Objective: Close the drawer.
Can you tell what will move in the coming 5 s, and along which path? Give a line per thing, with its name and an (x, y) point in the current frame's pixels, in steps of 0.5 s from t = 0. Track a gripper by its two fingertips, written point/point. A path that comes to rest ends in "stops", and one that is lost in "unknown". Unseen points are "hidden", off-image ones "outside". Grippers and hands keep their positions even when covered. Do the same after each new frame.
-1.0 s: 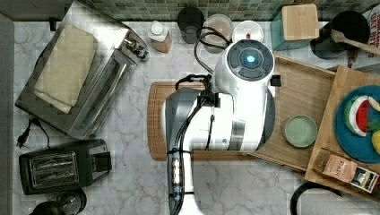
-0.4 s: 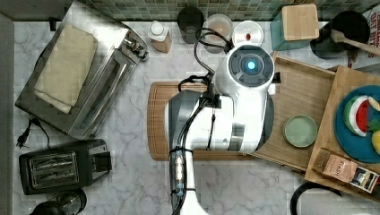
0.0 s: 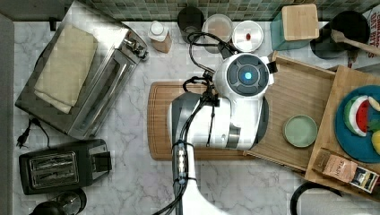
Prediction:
wooden drawer: (292, 113) (292, 113) (292, 113) (292, 113) (292, 113) (294, 114) (304, 117) (328, 125) (350, 132) stops
small green bowl: (300, 131) (300, 131) (300, 131) (300, 131) (300, 131) (302, 131) (312, 135) hidden hidden hidden hidden
gripper: (225, 87)/(220, 84) (226, 96)/(221, 94) (228, 96)/(224, 95) (229, 90)/(225, 88) (232, 88)/(228, 86) (236, 93)/(231, 91) (251, 97)/(247, 96) (279, 106)/(274, 105) (303, 113)/(298, 112) stops

